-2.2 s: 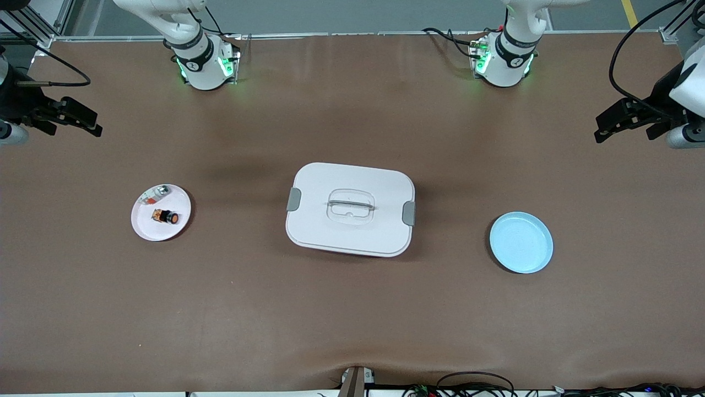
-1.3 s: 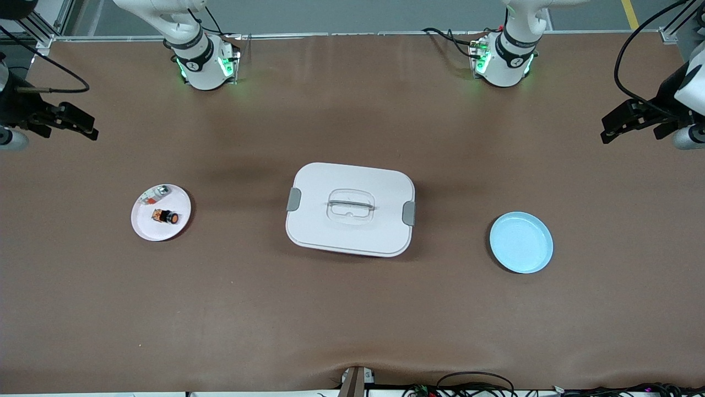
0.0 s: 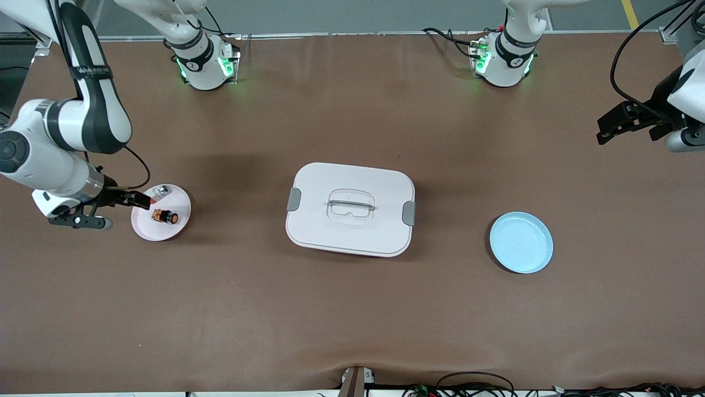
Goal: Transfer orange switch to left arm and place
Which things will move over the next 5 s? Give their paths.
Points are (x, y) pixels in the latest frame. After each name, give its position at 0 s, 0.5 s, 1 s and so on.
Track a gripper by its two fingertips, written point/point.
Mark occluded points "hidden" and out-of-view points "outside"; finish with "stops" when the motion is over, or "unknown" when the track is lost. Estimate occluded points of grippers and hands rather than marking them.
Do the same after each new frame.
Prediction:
orange and black switch: (165, 216) (165, 216) (165, 216) (165, 216) (165, 216) (165, 216) (163, 214) (154, 202) (176, 179) (258, 151) (315, 126)
robot's right gripper: (113, 203)/(145, 206) (128, 211)/(157, 215) (143, 211)/(169, 215) (149, 213)/(175, 217) (153, 212)/(178, 217) (157, 214)/(177, 217) (156, 214)/(176, 216) (139, 201)/(161, 203) (153, 172)/(180, 179) (233, 140)/(258, 154) (306, 111)/(327, 129)

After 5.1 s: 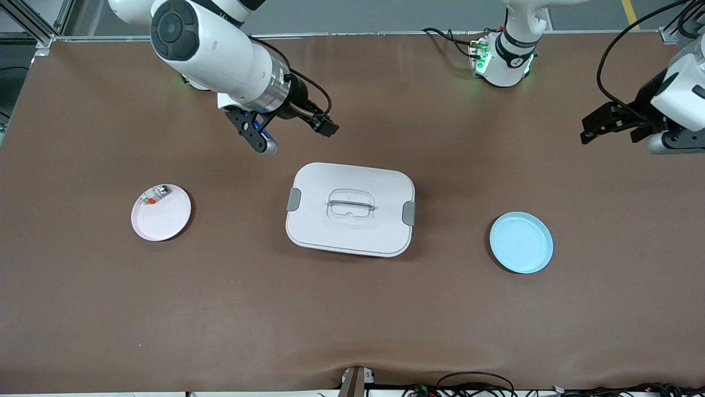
orange and black switch: (323, 122) (368, 121) (405, 117) (418, 112) (421, 110) (422, 108) (423, 109) (424, 112) (444, 140) (482, 172) (517, 200)
robot's left gripper: (585, 140)/(631, 139) (534, 138)/(572, 144) (483, 127)/(512, 138) (440, 116)/(464, 128) (427, 99)/(449, 111) (415, 101)/(434, 113) (415, 107)/(425, 113) (415, 109)/(425, 115) (434, 132)/(444, 137) (471, 164)/(483, 168) (516, 192)/(527, 198)
robot's right gripper: (314, 110)/(333, 128) (370, 111)/(383, 134) (408, 108)/(417, 132) (422, 103)/(430, 128) (426, 102)/(434, 127) (428, 99)/(436, 124) (427, 101)/(436, 126) (427, 103)/(435, 128) (427, 97)/(438, 130) (426, 95)/(436, 128) (383, 78)/(402, 106)

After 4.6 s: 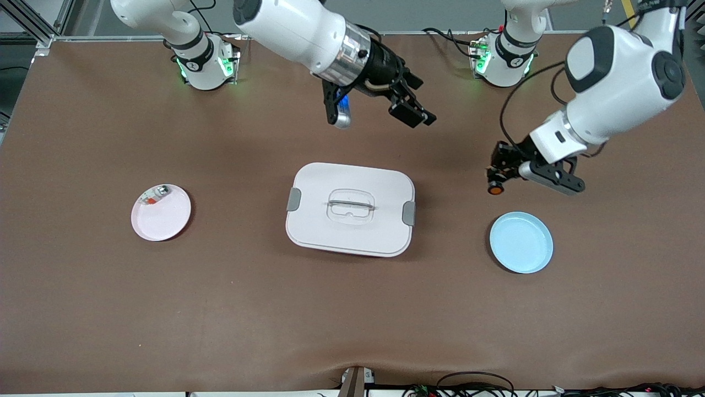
orange and black switch: (495, 182) (526, 207) (527, 221) (527, 236) (527, 242) stops
robot's left gripper: (487, 173)/(498, 178) (523, 200)/(534, 207) (534, 221)/(542, 231) (534, 235)/(539, 246) (531, 239)/(534, 250) (526, 238)/(528, 249) (523, 231)/(530, 257) (532, 234)/(553, 262) (555, 226)/(589, 248) (579, 212)/(622, 220) (587, 199)/(631, 196)
robot's right gripper: (421, 88)/(433, 121) (366, 79)/(387, 105) (300, 93)/(329, 108) (215, 119)/(251, 124) (142, 138)/(182, 139) (86, 145)/(128, 146) (41, 147)/(84, 148) (38, 148)/(82, 149) (44, 154)/(87, 155) (48, 157)/(91, 159) (49, 158)/(91, 159)

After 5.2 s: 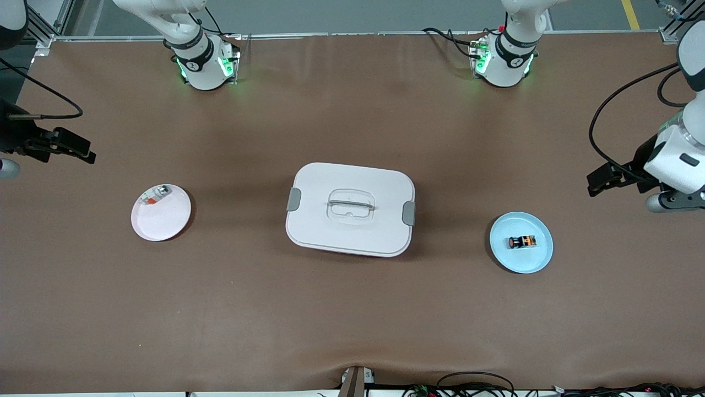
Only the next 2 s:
robot's left gripper: (593, 192)/(638, 188) (602, 154)/(651, 149) (605, 146)/(654, 140) (596, 145)/(643, 141) (595, 145)/(643, 141)

